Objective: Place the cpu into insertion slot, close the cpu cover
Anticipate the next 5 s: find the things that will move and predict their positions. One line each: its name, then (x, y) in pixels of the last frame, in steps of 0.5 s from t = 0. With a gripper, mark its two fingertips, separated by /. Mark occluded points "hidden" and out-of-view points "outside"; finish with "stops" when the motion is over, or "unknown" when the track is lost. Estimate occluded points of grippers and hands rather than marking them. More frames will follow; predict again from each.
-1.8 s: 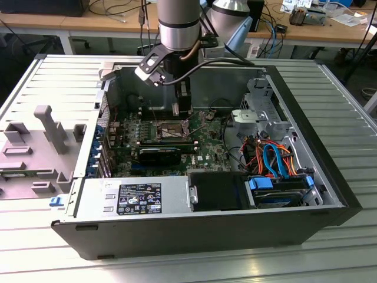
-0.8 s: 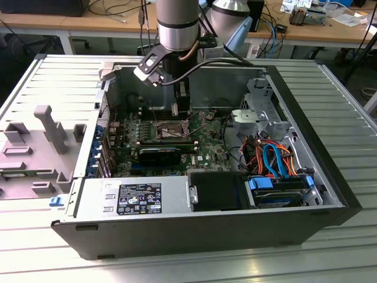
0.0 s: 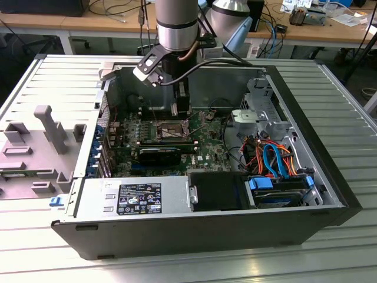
small square CPU chip: (180, 116) (179, 116) (177, 117) (176, 119) (176, 119) (176, 119) stops

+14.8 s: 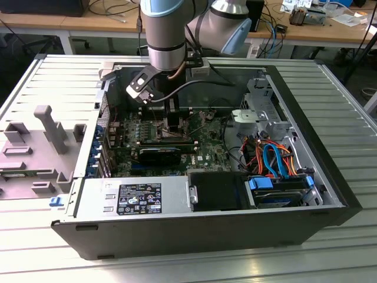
gripper: (174, 130)/(173, 119) (173, 131)/(172, 120) (172, 133)/(172, 121) (172, 134)/(171, 123) (172, 135)/(171, 124) stops

